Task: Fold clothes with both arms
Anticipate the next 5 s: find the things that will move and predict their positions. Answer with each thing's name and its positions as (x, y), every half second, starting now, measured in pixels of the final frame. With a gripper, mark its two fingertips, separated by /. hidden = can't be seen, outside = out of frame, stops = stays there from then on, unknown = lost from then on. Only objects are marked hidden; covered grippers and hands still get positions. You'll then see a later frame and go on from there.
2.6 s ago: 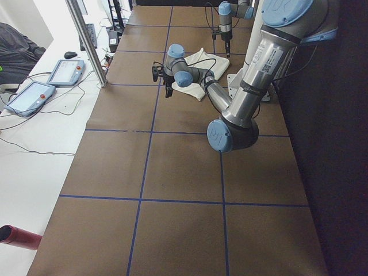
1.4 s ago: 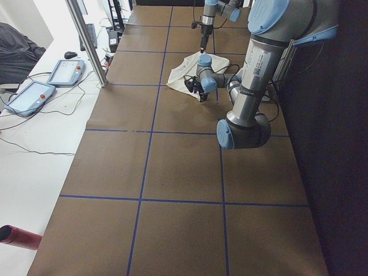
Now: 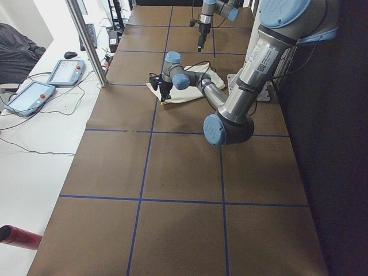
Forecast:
cream cloth garment: (186, 85) (180, 87) (174, 89) stops
robot's left gripper: (163, 102)/(163, 101) (140, 98)/(139, 98) (134, 100)/(134, 96) (136, 104)/(136, 92) (152, 96)/(152, 84) (161, 96)/(161, 83) (162, 96)/(162, 83) (162, 97)/(162, 84) (163, 97)/(163, 84) (165, 96)/(165, 84) (167, 95)/(167, 83)
robot's right gripper: (199, 52)/(202, 49) (197, 53)/(200, 50) (197, 54)/(199, 50) (193, 62)/(195, 57) (192, 68)/(193, 61) (193, 77)/(193, 69) (199, 82)/(199, 73) (201, 82)/(201, 73) (202, 79)/(202, 69) (202, 75)/(201, 65) (196, 68)/(195, 59)

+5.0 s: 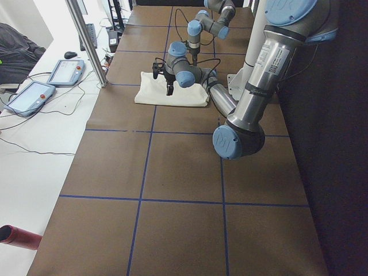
robot's left gripper: (168, 95)/(168, 83) (190, 101)/(186, 89) (206, 106)/(201, 97) (207, 106)/(203, 101) (205, 103)/(205, 102) (207, 97)/(207, 97) stops
robot's right gripper: (195, 68)/(195, 58) (194, 63)/(193, 56) (195, 63)/(195, 56) (195, 63)/(195, 57) (195, 63)/(195, 57) (204, 69)/(206, 64) (207, 78)/(212, 72) (204, 79)/(209, 74) stops

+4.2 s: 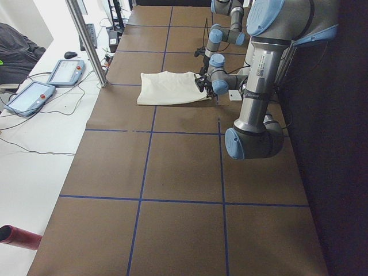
cream cloth garment: (174, 88) (174, 88) (174, 88) (174, 88) (175, 88) (175, 88) (178, 88) (184, 88) (180, 90) (171, 92) (164, 93)
robot's left gripper: (208, 97)/(208, 96) (208, 97)/(208, 97) (208, 97)/(208, 96) (208, 97)/(208, 96) (208, 97)/(208, 97) (209, 96)/(209, 96) (215, 90)/(214, 90) (224, 85)/(224, 85) (212, 81)/(212, 81) (178, 85)/(178, 85) (157, 97)/(157, 96)
robot's right gripper: (201, 79)/(207, 74) (202, 80)/(207, 74) (202, 80)/(208, 74) (202, 80)/(207, 74) (204, 79)/(206, 77) (204, 78)/(204, 78) (207, 75)/(208, 74) (214, 72)/(214, 71) (197, 68)/(198, 68) (167, 76)/(168, 76) (155, 77)/(155, 77)

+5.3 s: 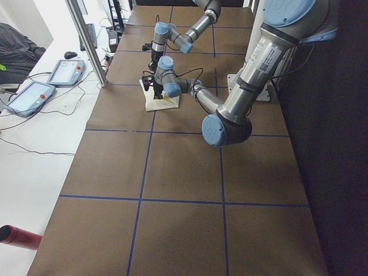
robot's left gripper: (155, 98)/(155, 98) (153, 98)/(153, 98) (150, 99)/(150, 98) (146, 104)/(144, 93) (162, 98)/(158, 85) (164, 100)/(161, 87) (164, 103)/(161, 90) (164, 103)/(161, 90) (167, 101)/(164, 89) (177, 98)/(174, 85) (188, 95)/(185, 82)
robot's right gripper: (153, 76)/(154, 76) (151, 75)/(151, 74) (146, 73)/(148, 72) (141, 69)/(149, 66) (142, 67)/(149, 63) (142, 64)/(148, 60) stops

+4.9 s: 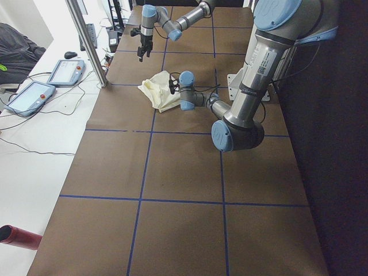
robot's left gripper: (186, 96)/(184, 83) (183, 98)/(182, 84) (160, 104)/(161, 89) (143, 114)/(146, 99) (139, 116)/(142, 100) (138, 117)/(141, 102) (136, 118)/(139, 102) (134, 118)/(137, 102) (133, 120)/(136, 104) (132, 120)/(135, 104) (116, 139)/(123, 123)
robot's right gripper: (141, 62)/(148, 58) (145, 64)/(151, 60) (156, 72)/(160, 65) (165, 80)/(163, 71) (163, 88)/(160, 80) (160, 93)/(157, 84) (154, 97)/(150, 88) (151, 98)/(148, 90) (155, 101)/(152, 93) (152, 98)/(149, 90) (142, 66)/(142, 57)

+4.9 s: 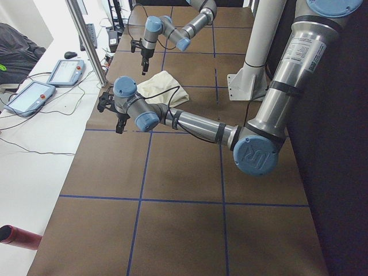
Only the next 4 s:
robot's left gripper: (120, 133)/(126, 117) (100, 177)/(112, 160) (98, 193)/(111, 174) (112, 201)/(124, 182) (137, 209)/(145, 188) (152, 206)/(158, 186) (153, 207)/(158, 186) stops
robot's right gripper: (143, 73)/(143, 65) (142, 34)/(141, 26) (152, 10)/(151, 5) (163, 10)/(163, 5) (174, 11)/(174, 7) (178, 8)/(178, 4) (180, 2)/outside stops

